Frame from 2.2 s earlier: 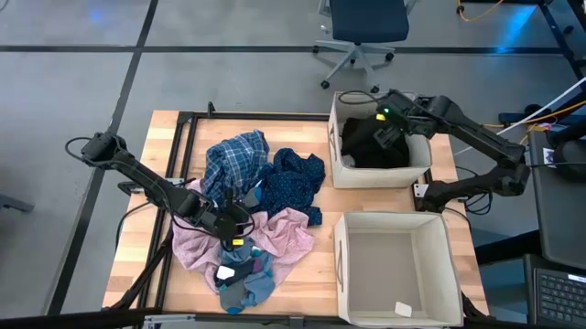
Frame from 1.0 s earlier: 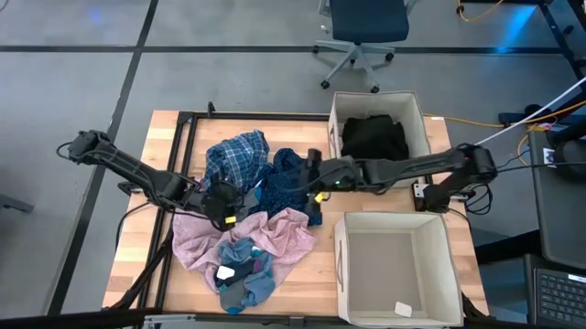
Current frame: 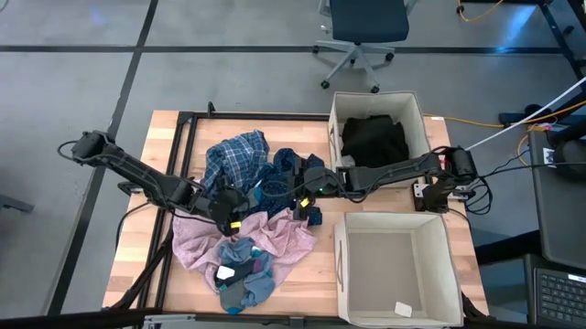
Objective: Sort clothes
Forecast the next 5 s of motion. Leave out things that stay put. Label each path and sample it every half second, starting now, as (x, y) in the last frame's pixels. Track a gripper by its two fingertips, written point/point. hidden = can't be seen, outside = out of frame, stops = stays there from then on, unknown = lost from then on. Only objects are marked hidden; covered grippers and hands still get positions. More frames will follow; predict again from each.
gray sock with blue toe: (251, 196) (251, 196) (251, 196) (256, 201) (261, 198) (266, 194) (331, 204) (375, 223) (370, 230) (365, 233) (364, 234)
robot's left gripper: (248, 201)/(250, 211) (246, 194)/(249, 203) (248, 197)/(248, 197) (258, 197)/(258, 197) (261, 200)/(261, 200) (261, 192)/(262, 203) (252, 193)/(253, 205) (251, 193)/(253, 205) (251, 201)/(251, 213) (253, 215)/(251, 228) (233, 239)/(232, 251)
robot's right gripper: (277, 199)/(278, 180) (277, 199)/(278, 180) (276, 199)/(278, 181) (269, 206)/(267, 186) (263, 201)/(263, 196) (272, 184)/(272, 184) (332, 191)/(332, 190) (382, 218)/(382, 217) (384, 226)/(389, 219) (361, 224)/(363, 205) (307, 235)/(305, 213)

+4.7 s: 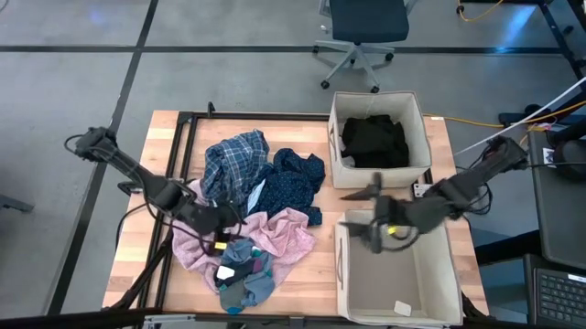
black sock with purple toe: (238, 271) (238, 271) (238, 270) (239, 269) (240, 268) (279, 262) (328, 255) (367, 248) (369, 243) stops
robot's left gripper: (247, 225)/(245, 237) (228, 249)/(227, 261) (221, 269)/(220, 281) (229, 265)/(228, 277) (230, 263)/(230, 276) (229, 259)/(228, 272) (233, 250)/(232, 262) (238, 245)/(238, 257) (239, 245)/(239, 257) (239, 246)/(238, 258) (227, 256)/(226, 268)
robot's right gripper: (338, 222)/(340, 199) (292, 247)/(289, 225) (265, 269)/(260, 248) (254, 270)/(251, 251) (254, 264)/(254, 260) (264, 250)/(264, 250) (325, 244)/(325, 241) (388, 244)/(388, 242) (387, 240)/(389, 237) (385, 250)/(396, 236) (324, 252)/(326, 231)

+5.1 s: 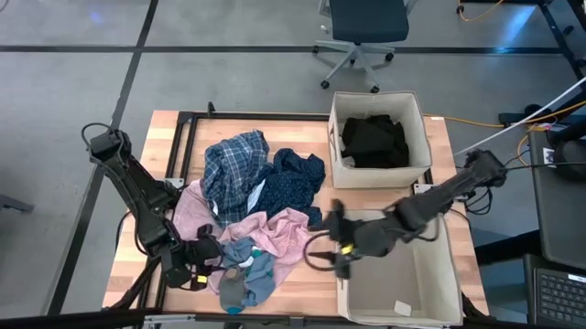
slate blue sock: (237, 251) (237, 251) (239, 250) (240, 249) (239, 249) (237, 246) (260, 207) (303, 219) (345, 231) (369, 240) (364, 247)
robot's left gripper: (226, 256)/(225, 268) (230, 247)/(230, 258) (237, 235)/(238, 247) (244, 230)/(246, 241) (243, 231)/(244, 242) (237, 228)/(238, 239) (237, 225)/(239, 237) (239, 222)/(240, 234) (240, 222)/(242, 234) (240, 223)/(242, 234) (240, 228)/(241, 240)
robot's right gripper: (309, 254)/(309, 231) (258, 249)/(256, 228) (247, 249)/(246, 230) (246, 249)/(246, 232) (247, 237)/(247, 236) (247, 225)/(247, 224) (267, 207)/(267, 206) (361, 226)/(361, 225) (389, 235)/(389, 234) (375, 233)/(378, 228) (357, 243)/(364, 222)

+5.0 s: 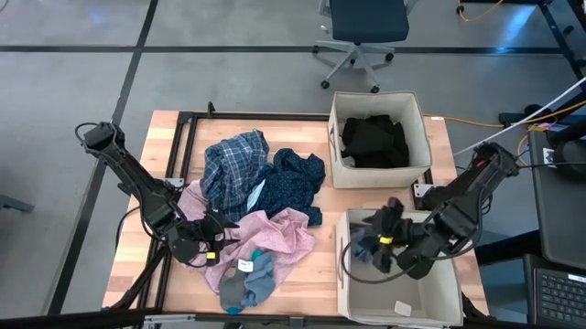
blue sock: (259, 280) (259, 280) (259, 280) (259, 280) (259, 281) (278, 259) (315, 246) (354, 250) (361, 250) (357, 250) (353, 250)
robot's right gripper: (357, 243)/(364, 222) (299, 263)/(299, 238) (265, 274)/(260, 253) (267, 272)/(263, 254) (263, 264)/(263, 263) (278, 254)/(278, 253) (334, 231)/(334, 230) (388, 245)/(387, 244) (400, 242)/(401, 241) (407, 254)/(414, 247) (388, 253)/(395, 239)

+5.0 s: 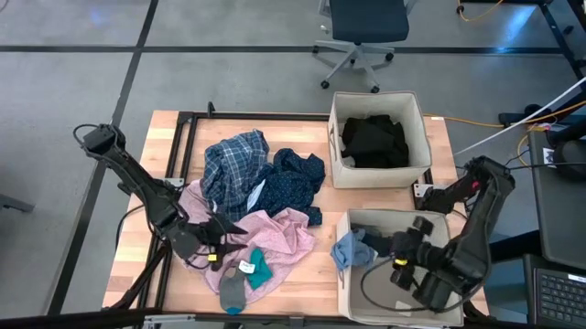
blue sock: (353, 250) (353, 250) (353, 250) (362, 269) (364, 277) stops
robot's left gripper: (248, 233)/(248, 245) (295, 237)/(295, 249) (334, 248)/(333, 260) (353, 231)/(353, 244) (334, 245)/(331, 260) (272, 254)/(270, 268) (260, 262)/(257, 276) (253, 251)/(250, 263) stops
robot's right gripper: (388, 253)/(395, 239) (370, 242)/(377, 227) (368, 241)/(375, 226) (368, 240)/(374, 226) (367, 242)/(373, 227) (341, 253)/(345, 237) (286, 278)/(285, 261) (264, 272)/(264, 256) (258, 273)/(257, 258) (257, 261)/(258, 249) (258, 257)/(258, 255)

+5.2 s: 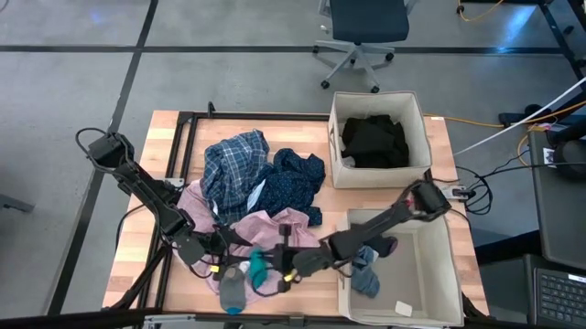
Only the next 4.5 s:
teal sock: (257, 268) (307, 259) (357, 249) (379, 248) (375, 240) stops
robot's left gripper: (252, 247)/(251, 259) (252, 248)/(250, 260) (252, 248)/(250, 260) (252, 245)/(251, 257) (252, 245)/(252, 257) (252, 245)/(252, 256) (251, 244)/(251, 256) (253, 237)/(253, 249) (262, 214)/(263, 225) (260, 213)/(262, 224)
robot's right gripper: (258, 256)/(258, 256) (299, 231)/(299, 230) (370, 240)/(370, 238) (385, 237)/(386, 236) (378, 237)/(385, 228) (345, 247)/(349, 229) (296, 226)/(302, 205) (275, 197)/(281, 180) (277, 197)/(282, 181) (282, 189)/(283, 186)

